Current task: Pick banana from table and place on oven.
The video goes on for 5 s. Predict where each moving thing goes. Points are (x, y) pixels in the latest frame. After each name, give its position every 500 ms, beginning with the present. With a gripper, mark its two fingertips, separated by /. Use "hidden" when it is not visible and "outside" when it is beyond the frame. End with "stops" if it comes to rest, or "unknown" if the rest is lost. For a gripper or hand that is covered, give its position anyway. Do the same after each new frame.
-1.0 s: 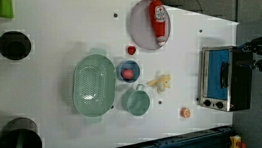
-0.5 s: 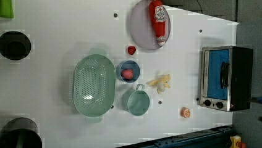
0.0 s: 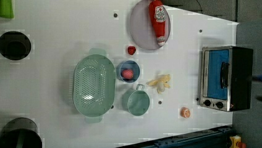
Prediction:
peeled toy banana: (161, 83) (161, 83) (161, 83) (161, 84) (160, 81) (164, 77) (192, 76) (250, 58) (260, 74) (256, 84) (248, 82)
black two-finger gripper: (249, 78)/(261, 95) (199, 77)/(211, 92) (172, 76)/(182, 89) (160, 79)/(170, 92) (156, 78)/(163, 86) (160, 75)/(165, 78) (188, 73)/(194, 77) (246, 53)/(255, 57) (258, 70)/(261, 74) (252, 80)/(260, 84) (246, 77)/(254, 84)

